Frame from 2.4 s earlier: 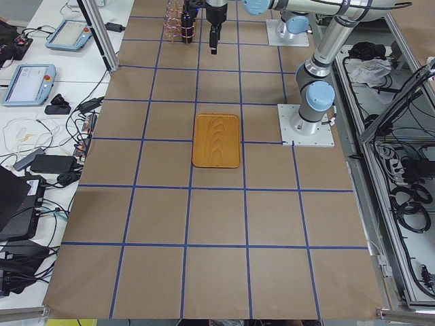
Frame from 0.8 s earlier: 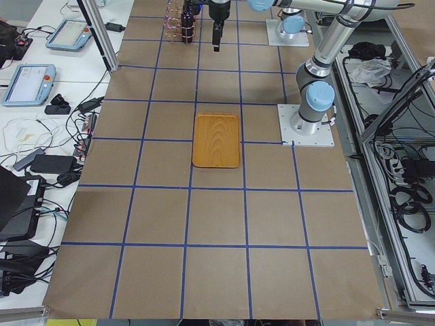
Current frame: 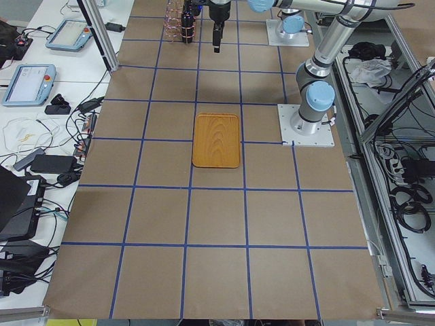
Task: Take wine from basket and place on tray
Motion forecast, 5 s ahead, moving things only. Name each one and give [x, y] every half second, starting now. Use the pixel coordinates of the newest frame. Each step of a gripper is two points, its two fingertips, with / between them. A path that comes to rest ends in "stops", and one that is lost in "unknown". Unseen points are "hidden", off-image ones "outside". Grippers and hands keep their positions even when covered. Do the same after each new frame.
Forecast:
dark wine bottle: [188, 20] [188, 20] [188, 18] [188, 12] [192, 16] [204, 37] [212, 54] [212, 64] [213, 74] [213, 81] [213, 81]
left black gripper: [188, 3]/[188, 1] [188, 3]/[188, 1] [188, 3]/[188, 1] outside outside outside [213, 36]/[213, 33] [213, 45]/[213, 42] [213, 54]/[213, 51] [213, 55]/[213, 51] [213, 37]/[213, 32]

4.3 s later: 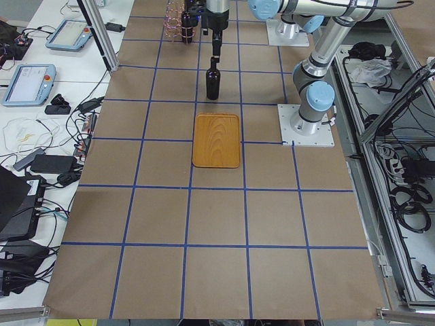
dark wine bottle: [213, 81] [213, 81] [213, 81] [213, 81] [213, 81] [213, 81] [212, 80] [212, 80] [211, 80] [210, 90] [207, 103]
right black gripper: [216, 62]/[216, 58] [215, 59]/[215, 55] [214, 62]/[214, 58] [213, 66]/[213, 62] [212, 66]/[212, 62] [211, 66]/[211, 62] [211, 65]/[211, 62] [210, 65]/[210, 61] [210, 64]/[210, 61] [207, 74]/[207, 71] [204, 85]/[204, 82]
left black gripper: [213, 60]/[213, 57] [213, 42]/[213, 38] [213, 26]/[213, 22] [213, 14]/[213, 10] outside outside outside outside outside outside outside

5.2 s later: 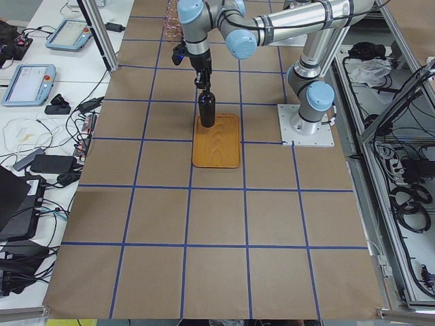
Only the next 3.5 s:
dark wine bottle: [207, 107] [209, 114] [211, 120] [213, 123] [214, 124] stops
right black gripper: [203, 89]/[203, 86] [204, 96]/[205, 94] [205, 104]/[206, 101] [207, 106]/[208, 103] [210, 103]/[209, 99] [212, 99]/[211, 95] [213, 87]/[211, 82] [212, 60]/[211, 56]

